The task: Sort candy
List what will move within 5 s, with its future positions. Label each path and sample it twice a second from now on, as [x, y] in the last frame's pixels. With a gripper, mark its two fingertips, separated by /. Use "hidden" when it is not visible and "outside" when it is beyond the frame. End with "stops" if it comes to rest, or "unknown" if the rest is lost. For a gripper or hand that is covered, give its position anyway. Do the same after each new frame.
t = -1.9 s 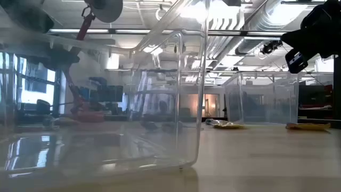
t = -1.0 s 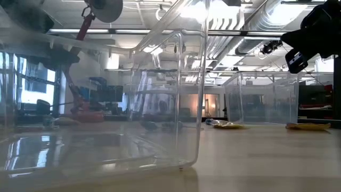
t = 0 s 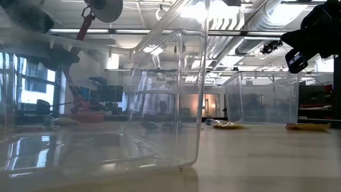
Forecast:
clear plastic bin: [96, 88] [96, 88] [96, 88] [96, 88] [96, 88] [96, 88] [96, 88] [96, 88] [92, 85] [75, 72] [81, 75]
robot's left gripper: [79, 61]/[79, 61] [79, 61]/[79, 61] [79, 61]/[79, 61] [79, 61]/[79, 61] outside outside outside outside [94, 41]/[94, 41] [95, 78]/[95, 78] [121, 78]/[121, 78]
robot's right gripper: [283, 38]/[283, 38] [283, 38]/[283, 38] [283, 38]/[283, 38] [283, 38]/[283, 38] [283, 38]/[283, 38] [272, 32]/[272, 32] [292, 1]/[292, 1] outside outside outside outside

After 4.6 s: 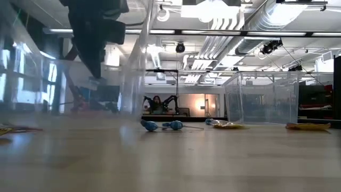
clear plastic bin: [72, 69] [84, 76] [96, 83] [102, 86] [108, 88] [113, 90] stops
robot's left gripper: [99, 79]/[99, 79] [126, 77]/[126, 77] [131, 39]/[131, 39] [34, 47]/[34, 47] [68, 77]/[68, 77] [103, 68]/[103, 68] [133, 51]/[133, 51] [160, 40]/[160, 40] outside outside outside

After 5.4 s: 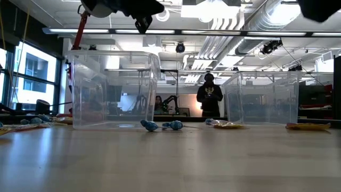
clear plastic bin: [113, 90] [113, 90] [113, 90] [113, 90] [113, 90] [113, 90] [113, 90] [102, 89] [89, 89] [82, 88] [82, 88]
clear plastic bin: hidden hidden [256, 75] [256, 75] [256, 75] [256, 75] [245, 76] [232, 78] [220, 80] [200, 83] [194, 81]
yellow candy packet: [230, 126] [230, 126] [230, 126] [230, 126] [230, 126] [230, 126] [230, 126] [222, 126] [213, 125] [205, 124] [203, 124]
blue lollipop: [180, 126] [180, 126] [180, 126] [180, 126] [180, 126] [180, 126] [180, 126] [175, 126] [169, 125] stops
robot's left gripper: [164, 10]/[164, 10] [156, 30]/[156, 30] outside [145, 9]/[145, 9] [168, 18]/[168, 18] [196, 49]/[196, 49] [196, 77]/[196, 77] [181, 73]/[181, 73] [166, 82]/[166, 82] [156, 91]/[156, 91] [158, 79]/[158, 79]
robot's right gripper: outside [269, 80]/[269, 80] [223, 38]/[223, 38] [252, 42]/[252, 42] [289, 40]/[289, 40] outside outside [270, 83]/[270, 83] [233, 79]/[233, 79] [219, 76]/[219, 76] [214, 74]/[214, 74]

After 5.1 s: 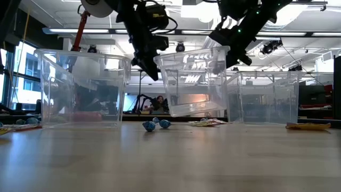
clear plastic bin: [193, 81] [182, 80] [171, 81] [164, 86] stops
yellow candy packet: [308, 126] [308, 126] [308, 126] [308, 126] [308, 126] [306, 126] [303, 126] [300, 125] [282, 88] [254, 34] [255, 82]
robot's left gripper: [158, 79]/[158, 79] [147, 75]/[147, 75] [139, 77]/[139, 77] [129, 72]/[130, 72] [163, 34]/[163, 34] [185, 30]/[185, 30] [182, 33]/[182, 33] [186, 27]/[186, 27] outside outside outside
robot's right gripper: [212, 72]/[212, 72] [201, 78]/[201, 78] [196, 74]/[196, 74] [196, 72]/[196, 72] [216, 47]/[216, 47] [309, 67]/[309, 67] [321, 115]/[323, 113] [318, 135]/[321, 130] [333, 121]/[333, 121] [265, 36]/[265, 36] [258, 70]/[262, 70]

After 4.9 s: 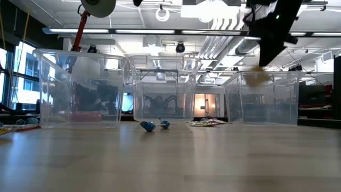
clear plastic bin: [262, 98] [262, 98] [269, 98] [285, 96] stops
yellow candy packet: [256, 77] [247, 117] [252, 123] [267, 124] stops
yellow candy packet: [215, 122] [215, 122] [215, 122] [215, 122] [215, 122] [215, 122] [215, 122] [215, 122] [217, 122] [222, 111] [227, 85]
robot's right gripper: [260, 67]/[263, 67] [267, 85]/[269, 85] [303, 79]/[303, 79] [323, 63]/[323, 63] [266, 36]/[266, 36] [209, 69]/[209, 69] [202, 93]/[202, 93] [209, 111]/[211, 111] [215, 119]/[222, 119] [218, 126]/[219, 126] [209, 97]/[209, 97]

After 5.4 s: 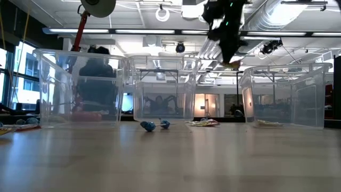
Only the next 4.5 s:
clear plastic bin: [164, 88] [164, 88] [164, 88] [164, 88] [165, 87] [166, 85] [164, 85] [165, 88] [169, 88] [174, 90]
yellow candy packet: [231, 65] [269, 72] [273, 101] [271, 121] stops
yellow candy packet: [203, 124] [203, 124] [203, 124] [203, 124] [203, 124] [204, 122] [203, 114] [211, 89] [233, 61] [265, 76]
blue lollipop: [166, 124] [166, 124] [166, 124] [166, 124] [162, 124] [156, 123] [156, 124] [168, 124] [173, 124] [177, 125]
robot's right gripper: [227, 64]/[227, 64] [270, 71]/[270, 71] [250, 60]/[258, 62] [207, 56]/[211, 61] [211, 101]/[209, 103] [212, 122]/[209, 122] [211, 120]/[211, 120] [216, 86]/[216, 86] [242, 59]/[242, 59] [270, 75]/[270, 75]

